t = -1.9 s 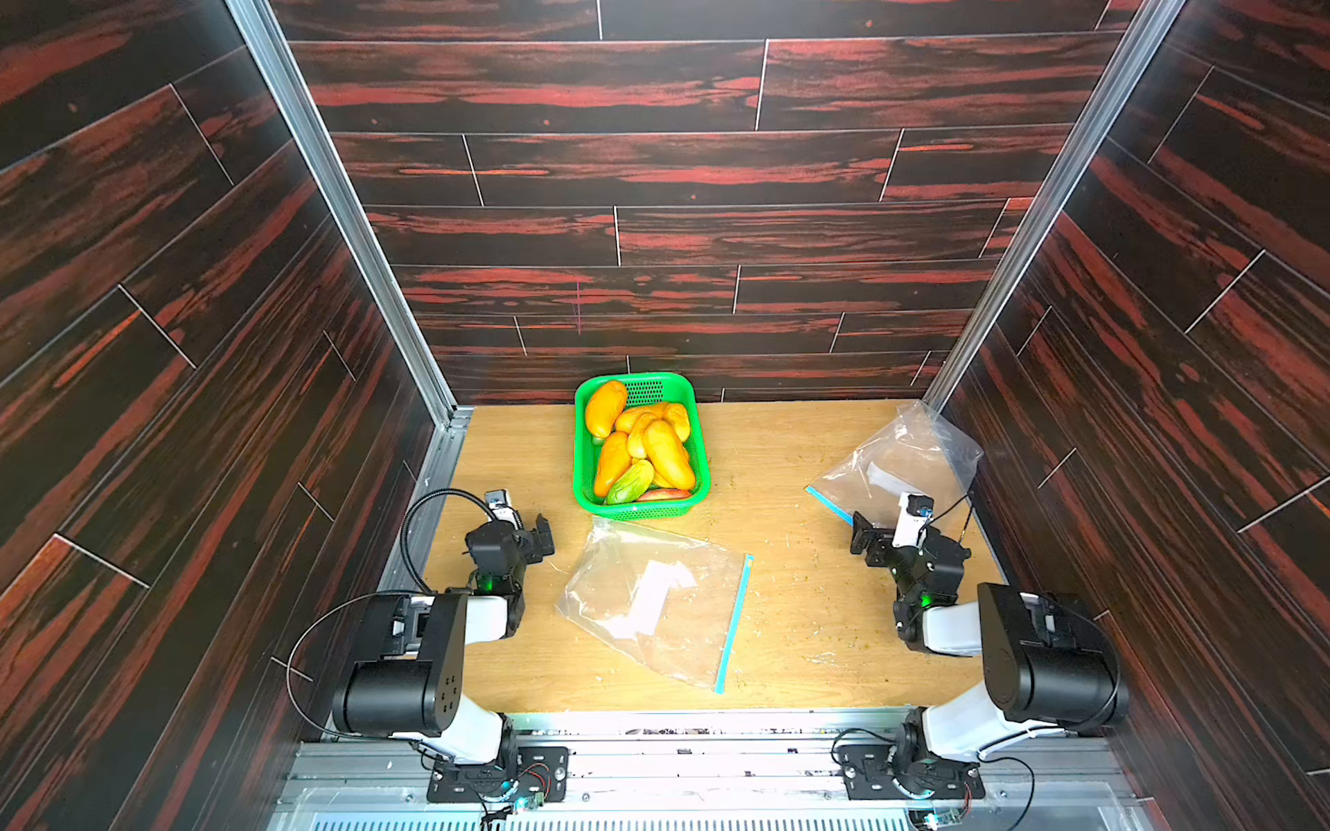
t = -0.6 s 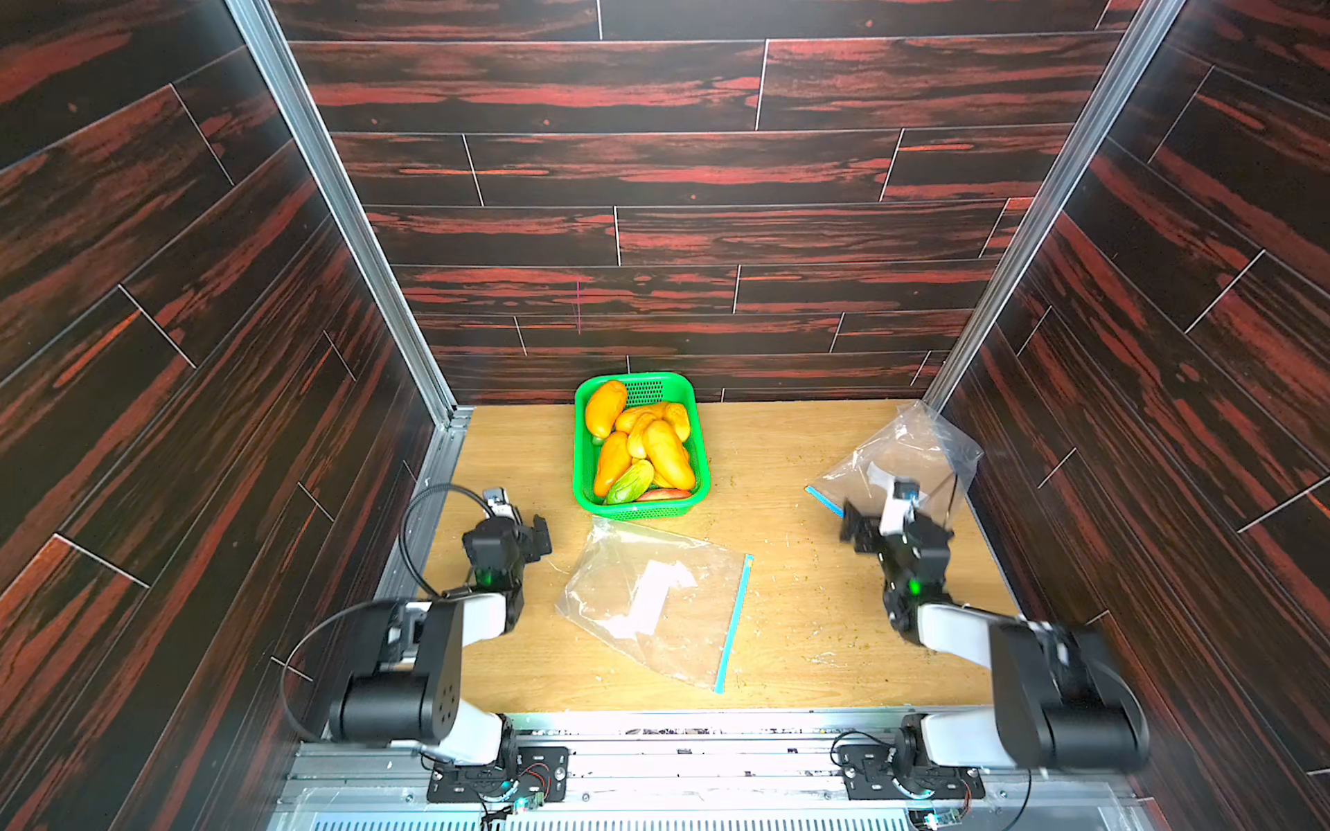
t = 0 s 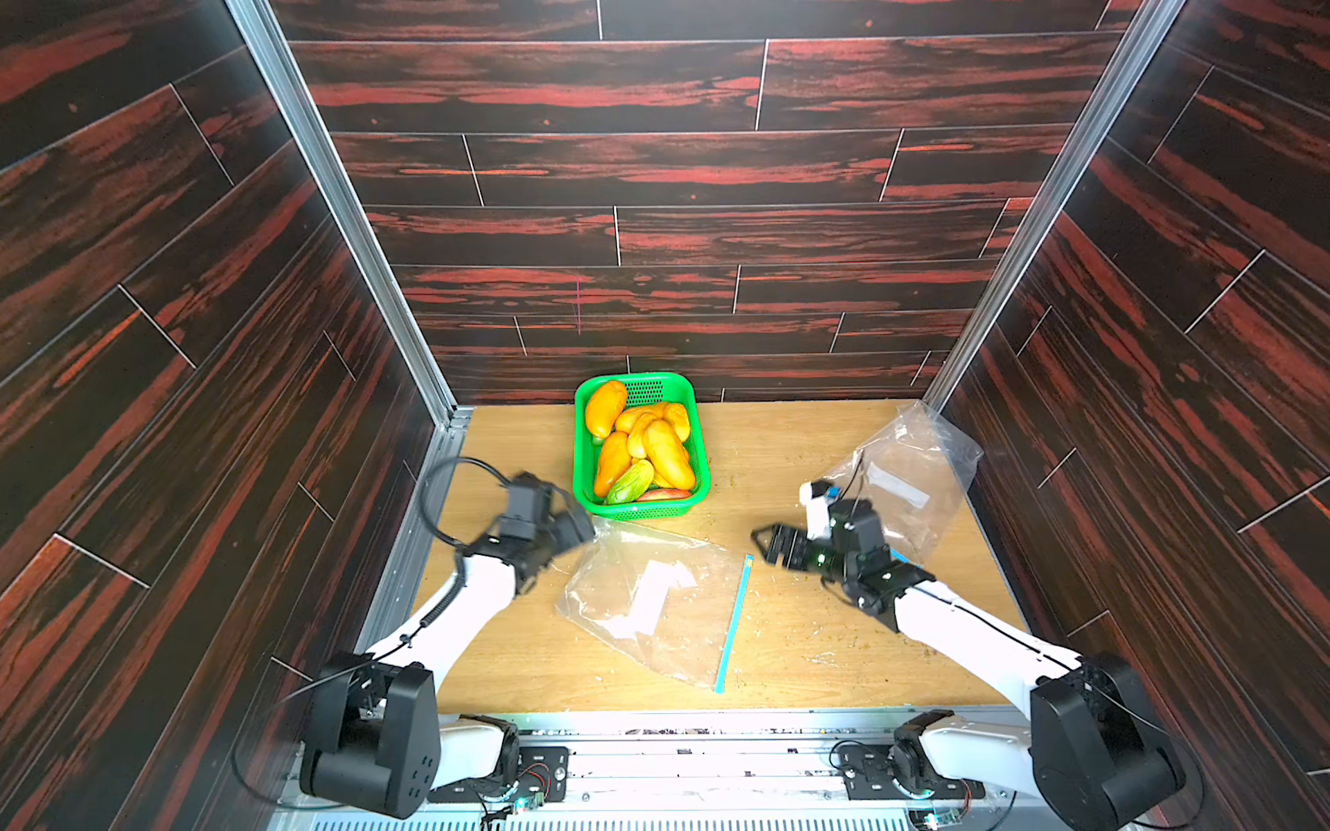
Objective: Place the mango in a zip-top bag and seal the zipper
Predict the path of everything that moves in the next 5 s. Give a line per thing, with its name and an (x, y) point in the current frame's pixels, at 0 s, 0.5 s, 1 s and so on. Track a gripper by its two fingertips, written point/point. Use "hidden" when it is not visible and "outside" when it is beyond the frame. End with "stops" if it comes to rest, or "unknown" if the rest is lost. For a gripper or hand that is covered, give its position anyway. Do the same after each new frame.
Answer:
clear zip-top bag with blue zipper: (659, 602) (673, 596) (675, 590) (673, 583) (670, 577) (659, 557) (652, 540) (649, 539) (613, 535) (579, 522) (585, 514)
robot's left gripper: (543, 542)/(588, 522) (589, 586)/(613, 578) (598, 583)/(612, 578) (600, 583)/(613, 578) (576, 582)/(612, 570) (551, 511)/(603, 499) (643, 519)/(690, 526) (662, 526)/(698, 532) (656, 528)/(657, 528) (580, 501)/(580, 501) (591, 493)/(591, 493)
robot's right gripper: (752, 536)/(787, 543) (735, 590)/(758, 599) (736, 587)/(759, 598) (732, 576)/(746, 583) (730, 569)/(730, 569) (698, 512)/(698, 512) (677, 494)/(677, 494) (666, 496)/(666, 496) (663, 490)/(671, 490) (664, 471)/(680, 468) (669, 460)/(698, 458)

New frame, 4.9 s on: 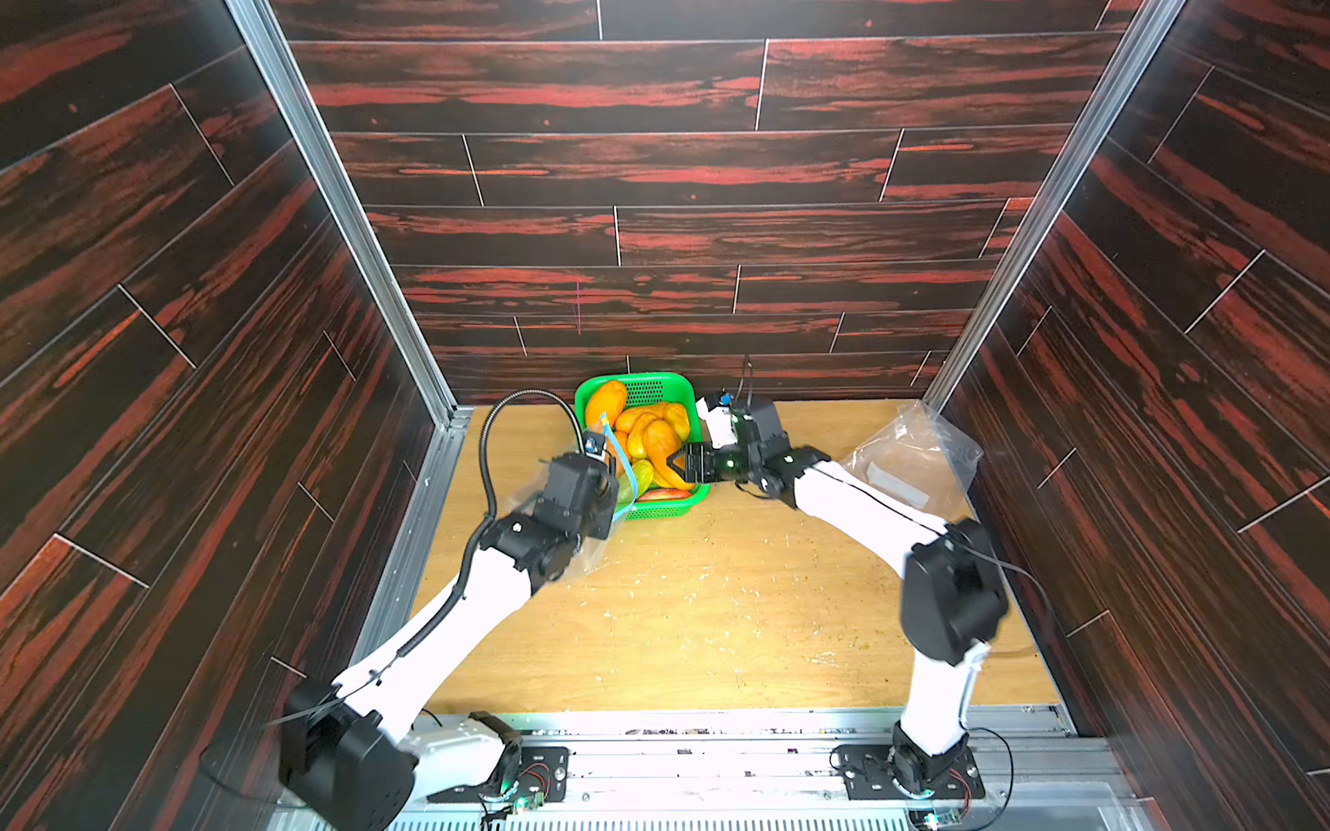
large orange mango: (669, 455) (669, 455) (670, 453) (673, 443) (672, 438) (648, 444) (645, 455) (621, 505) (587, 561) (574, 560) (561, 551)
robot's left gripper: (590, 493)/(590, 493) (609, 506)/(610, 506) (615, 500)/(615, 500) (609, 505)/(610, 505) (618, 495)/(618, 495) (628, 490)/(628, 490) (626, 476)/(626, 476) (622, 472)/(622, 472) (593, 480)/(593, 480) (571, 477)/(571, 477) (595, 472)/(595, 472)
robot's right gripper: (668, 461)/(696, 459) (659, 452)/(687, 447) (653, 448)/(682, 442) (657, 439)/(684, 434) (667, 438)/(679, 430) (648, 446)/(654, 435) (642, 452)/(651, 440) (643, 448)/(657, 434) (657, 429)/(685, 428) (637, 463)/(667, 469) (621, 468)/(648, 475)

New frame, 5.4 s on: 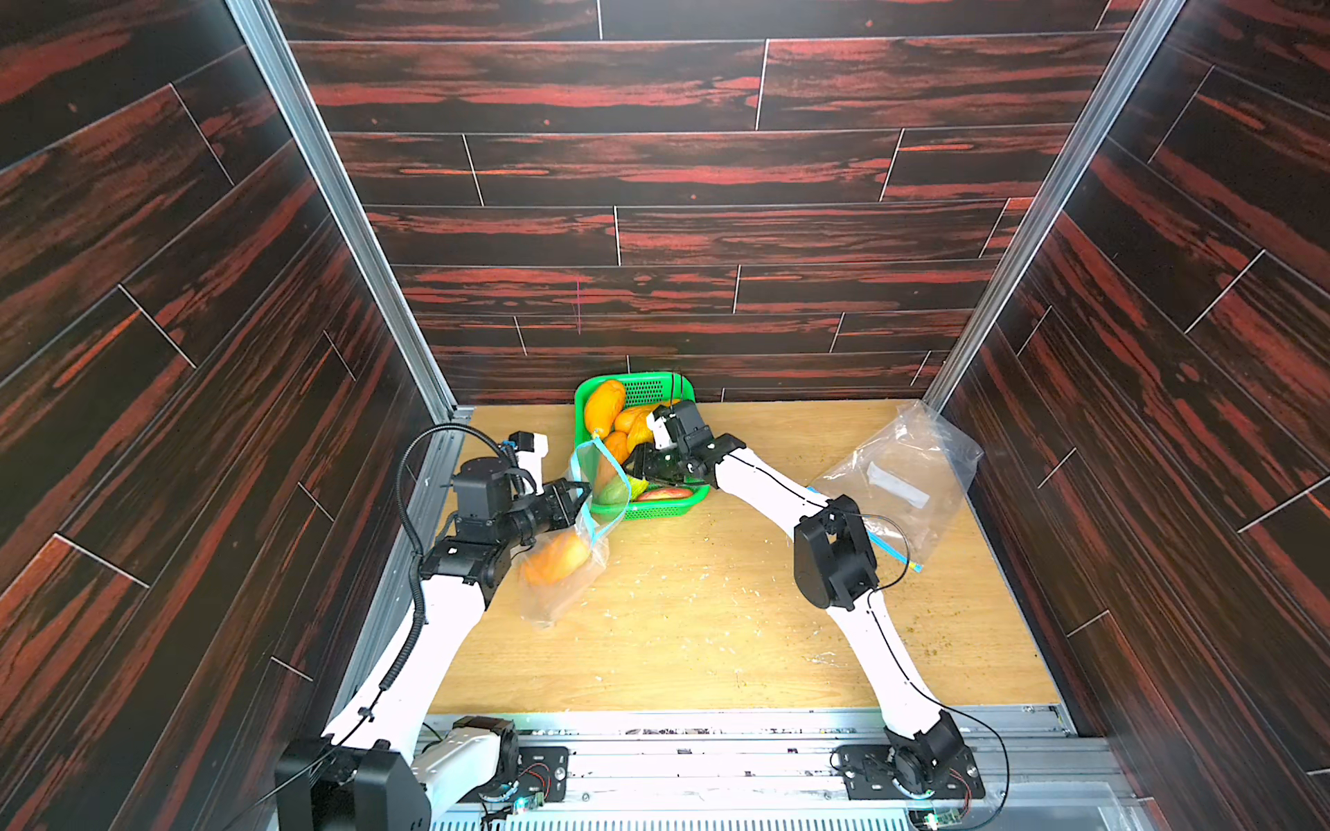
clear zip-top bag with blue zipper: (567, 536) (570, 539) (583, 543) (612, 543) (649, 541) (677, 534) (723, 523) (775, 512) (827, 501) (808, 506) (799, 507)
large orange mango: (555, 559) (557, 562) (568, 564) (600, 566) (644, 569) (673, 566) (729, 560) (792, 553) (856, 546) (844, 548) (833, 548)
green-yellow mango: (628, 484) (635, 483) (655, 466) (668, 472) (669, 499) (668, 525) (712, 525) (769, 519) (825, 513) (820, 518) (812, 519)
robot's left gripper: (590, 488)/(590, 488) (591, 491)/(591, 491) (615, 499)/(615, 499) (633, 492)/(633, 492) (657, 476)/(657, 476) (694, 470)/(695, 470) (710, 473)/(716, 471) (654, 468)/(693, 467) (617, 442)/(660, 437) (609, 450)/(644, 441) (590, 407)/(628, 404)
robot's right gripper: (624, 468)/(642, 473) (636, 464)/(651, 467) (675, 432)/(692, 431) (659, 447)/(675, 440) (665, 466)/(691, 452) (720, 466)/(754, 460) (743, 483)/(748, 484) (774, 469)/(774, 469) (802, 443)/(802, 443) (764, 466)/(764, 466) (757, 454)/(757, 454)

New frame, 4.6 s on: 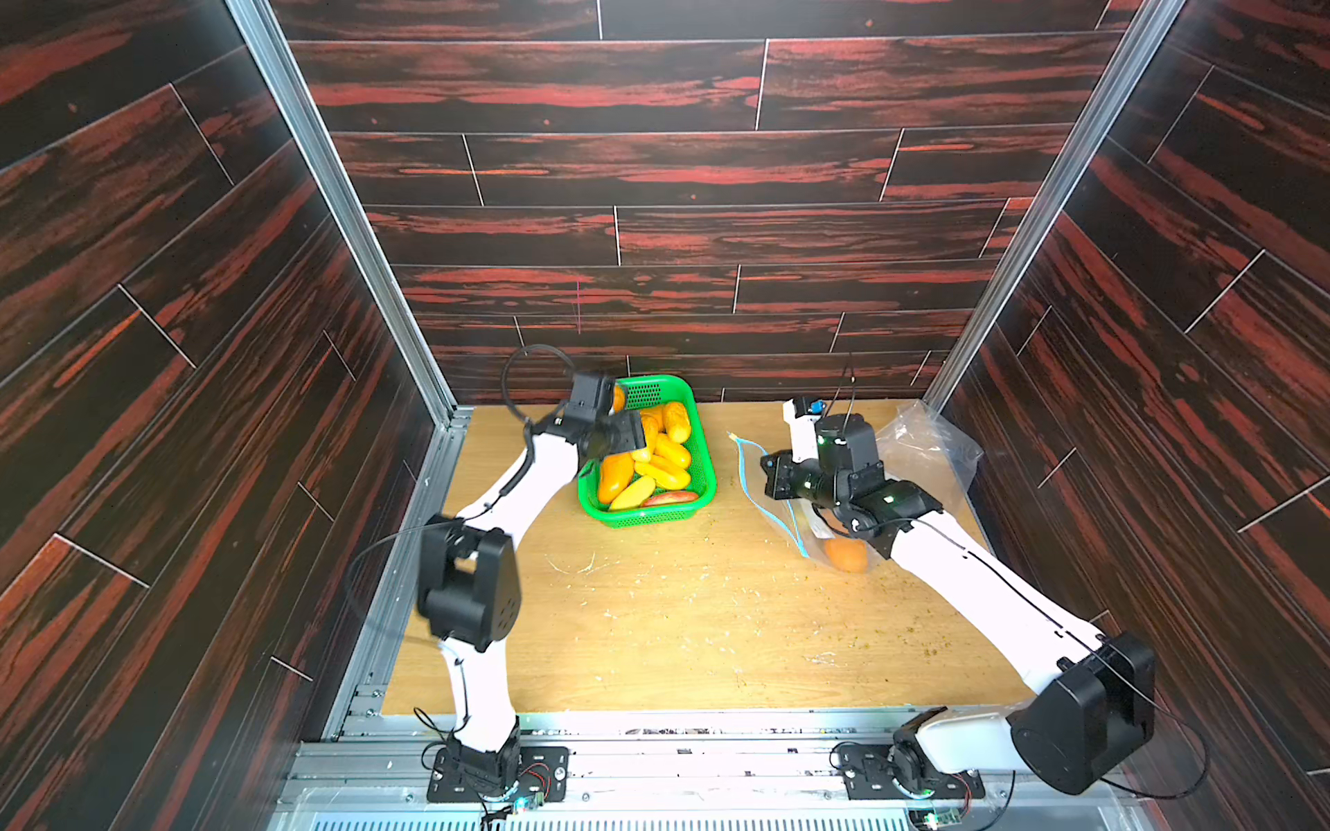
clear zip-top bag with blue zipper: (806, 507) (797, 507) (793, 506) (773, 500) (753, 496) (743, 494) (737, 496) (732, 502) stops
large orange mango: (842, 548) (831, 548) (827, 547) (810, 545) (782, 542) (761, 538) (760, 539) (756, 545) stops
green-yellow mango: (819, 519) (810, 519) (805, 519) (783, 514) (753, 508) (731, 507) (731, 517) (730, 523) stops
plump orange-yellow mango: (603, 415) (603, 415) (609, 414) (629, 390) (662, 399) (689, 441) (673, 474) (650, 475) (628, 476) stops
robot's left gripper: (606, 440)/(642, 432) (589, 409)/(626, 406) (601, 419)/(621, 416) (620, 409)/(641, 402) (671, 406)/(686, 410) (665, 449)/(685, 461) (658, 488)/(679, 489) (648, 535)/(665, 523) (622, 496)/(638, 480) (620, 490)/(642, 478) (604, 470)/(645, 458)
robot's right gripper: (763, 461)/(763, 461) (756, 454)/(756, 454) (751, 458)/(751, 458) (746, 455)/(746, 455) (726, 423)/(726, 423) (732, 425)/(732, 425) (703, 433)/(703, 433) (677, 456)/(677, 456) (688, 454)/(688, 454) (708, 454)/(708, 454) (711, 460)/(711, 460)

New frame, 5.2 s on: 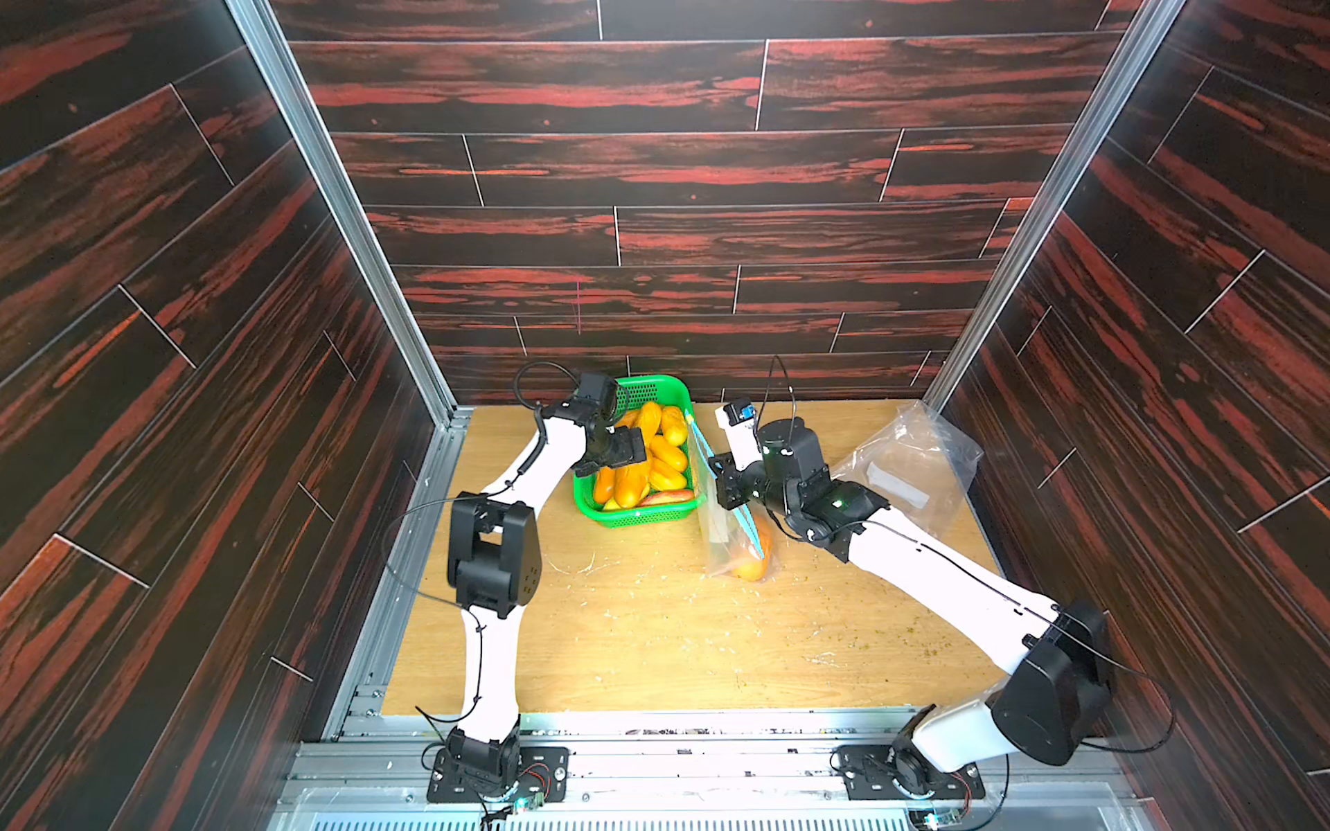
clear zip-top bag with blue zipper: (731, 509) (729, 511) (729, 510) (722, 505) (717, 507) (720, 507) (723, 507) (721, 506) (722, 500) (729, 487) (729, 475)
green-yellow mango: (729, 530) (729, 530) (729, 528) (725, 512) (725, 507) (724, 507) (723, 507) (718, 508) (715, 505) (721, 501) (721, 479)
plump orange-yellow mango: (632, 474) (630, 473) (626, 461) (610, 394) (646, 402) (665, 404) (679, 409) (688, 423) (694, 440) (725, 522) (729, 512)
robot's left gripper: (601, 468)/(642, 457) (606, 468)/(645, 461) (616, 464)/(645, 458) (590, 380)/(621, 373) (628, 393)/(657, 390) (649, 387)/(676, 388) (668, 390)/(694, 400) (677, 403)/(705, 417) (679, 415)/(713, 431) (642, 414)/(687, 421) (614, 385)/(654, 376)
robot's right gripper: (711, 461)/(711, 461) (710, 467)/(710, 467) (709, 467)/(709, 467) (686, 444)/(686, 444) (677, 443)/(677, 443) (682, 442)/(682, 442) (692, 440)/(692, 440) (700, 433)/(700, 433) (706, 425)/(706, 425) (728, 421)/(728, 421) (729, 417)/(729, 417)

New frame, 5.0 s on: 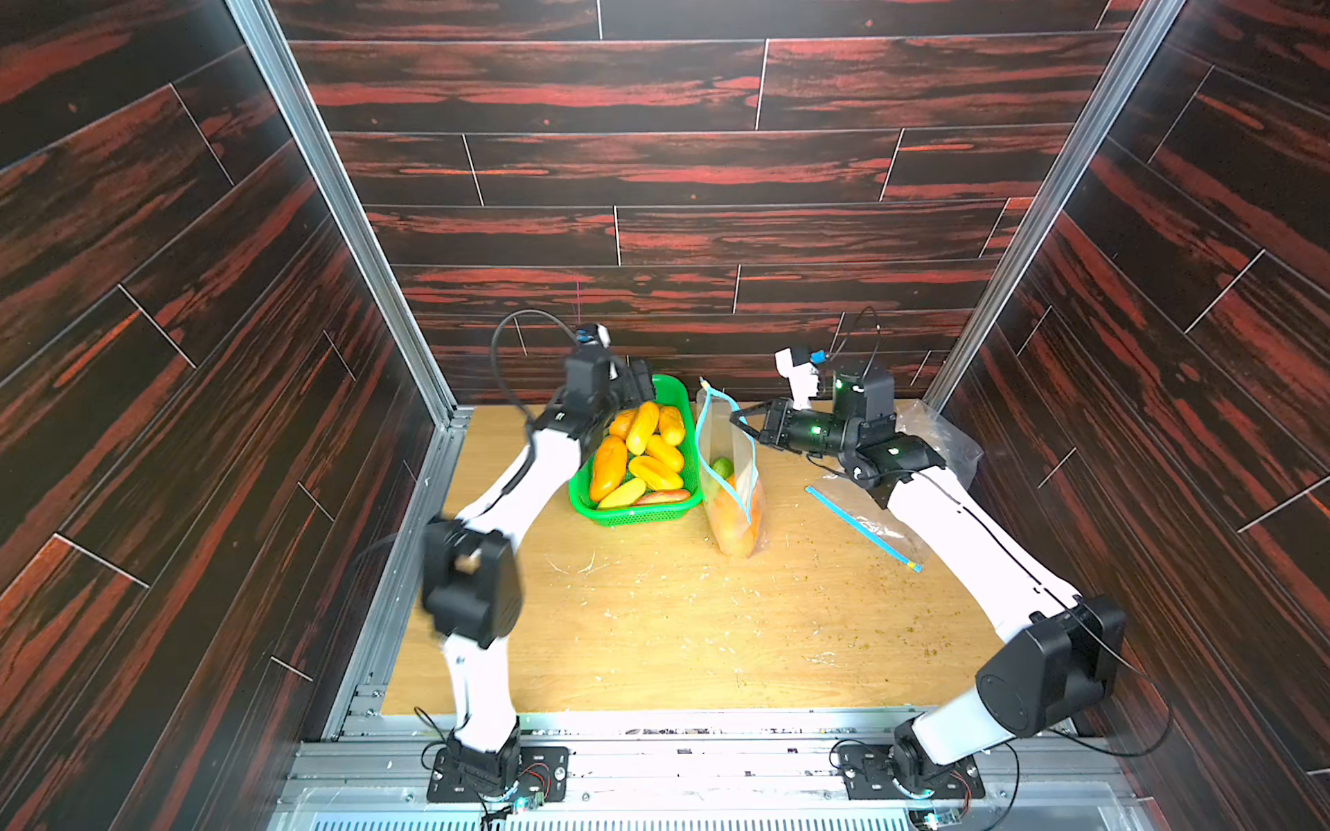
clear zip-top bag with blue zipper: (729, 474) (731, 487) (737, 491) (756, 472) stops
large orange mango: (740, 524) (739, 533) (738, 539) (740, 533) (760, 530) (776, 528) (774, 528) stops
green-yellow mango: (721, 478) (722, 496) (724, 506) (725, 496) (738, 502) (748, 509) (748, 509) (746, 511) hidden hidden hidden
plump orange-yellow mango: (729, 511) (727, 518) (728, 522) (740, 514) (755, 517) (767, 519) (765, 519) (758, 516) (759, 503) stops
slender yellow mango: (642, 426) (643, 431) (639, 419) (618, 361) (647, 381) (694, 413) (732, 433) (735, 442) (748, 515) stops
robot's left gripper: (611, 381)/(652, 371) (628, 423)/(666, 419) (638, 431)/(657, 428) (604, 346)/(626, 340) (642, 399)/(661, 394) (686, 403)/(703, 403) (725, 420)/(741, 424) (724, 426)/(746, 433) (694, 429)/(738, 439) (646, 418)/(675, 397) (669, 447)/(691, 429)
robot's right gripper: (732, 417)/(732, 417) (719, 443)/(719, 443) (721, 447)/(721, 447) (779, 416)/(779, 416) (751, 408)/(751, 408) (732, 434)/(732, 434) (735, 427)/(735, 427) (743, 417)/(743, 417) (770, 418)/(770, 418) (770, 425)/(770, 425) (768, 429)/(768, 429)

